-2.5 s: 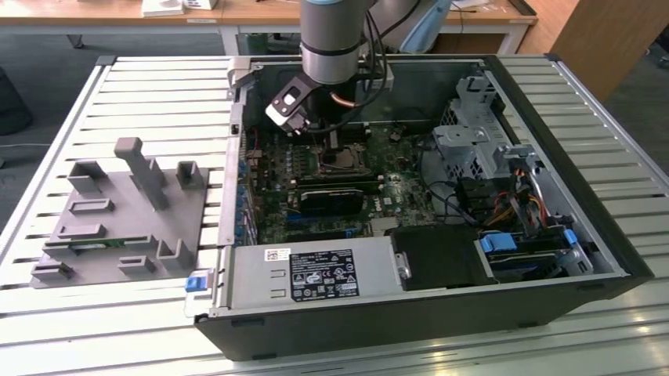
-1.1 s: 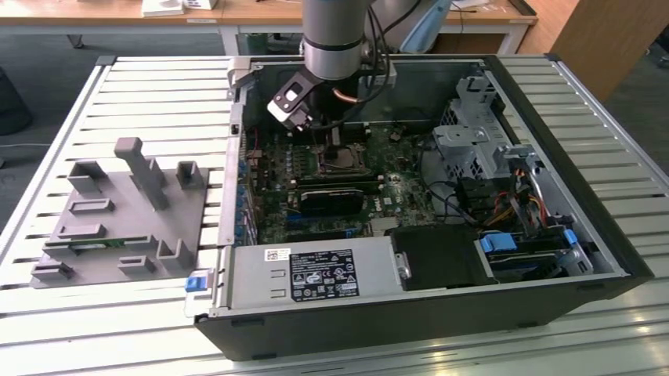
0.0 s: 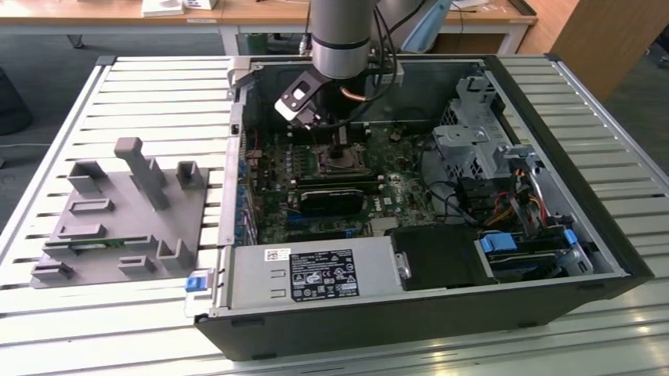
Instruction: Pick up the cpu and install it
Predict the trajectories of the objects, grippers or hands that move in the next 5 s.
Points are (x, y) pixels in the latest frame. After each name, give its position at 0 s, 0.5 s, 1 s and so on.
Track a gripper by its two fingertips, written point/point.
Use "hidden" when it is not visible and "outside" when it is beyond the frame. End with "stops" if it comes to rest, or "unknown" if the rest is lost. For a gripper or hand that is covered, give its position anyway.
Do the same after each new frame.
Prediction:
gripper: (337, 164)/(337, 163) (340, 163)/(340, 163) (342, 163)/(342, 163) (342, 163)/(342, 163) (342, 162)/(342, 162) (342, 159)/(342, 159) (343, 155)/(343, 155) (343, 150)/(343, 150) (344, 144)/(344, 144) (344, 139)/(344, 139) (344, 138)/(344, 138)

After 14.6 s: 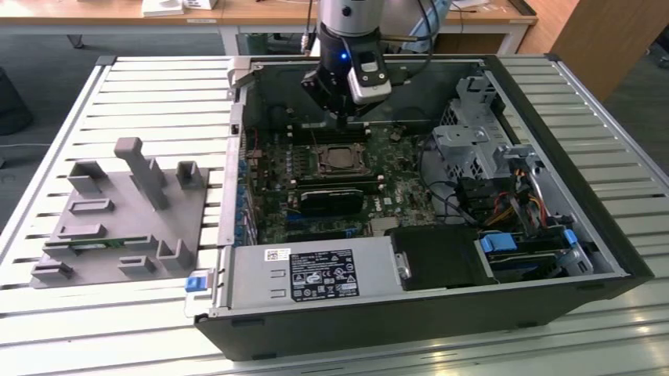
gripper: (342, 137)/(342, 137) (342, 137)/(341, 137) (342, 137)/(341, 137) (335, 138)/(334, 138) (323, 139)/(323, 139) (318, 140)/(318, 140) (313, 140)/(312, 140) (306, 140)/(306, 140) (303, 137)/(302, 137) stops

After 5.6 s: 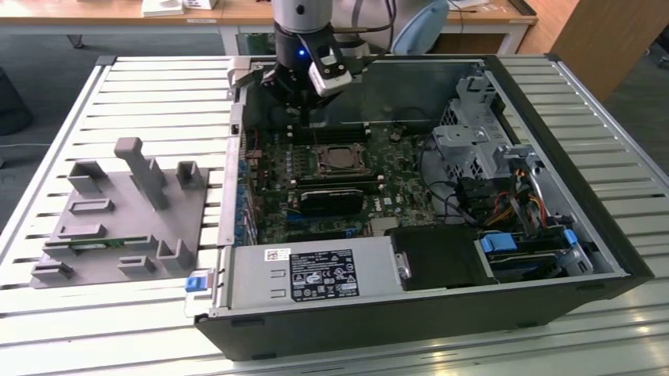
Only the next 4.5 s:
metal CPU socket lever: (315, 135) (327, 137) (334, 138) stops
gripper: (305, 131)/(305, 131) (317, 131)/(316, 131) (327, 131)/(327, 131) (328, 130)/(327, 130) (331, 131)/(331, 131) (334, 133)/(333, 133) (336, 135)/(336, 135) stops

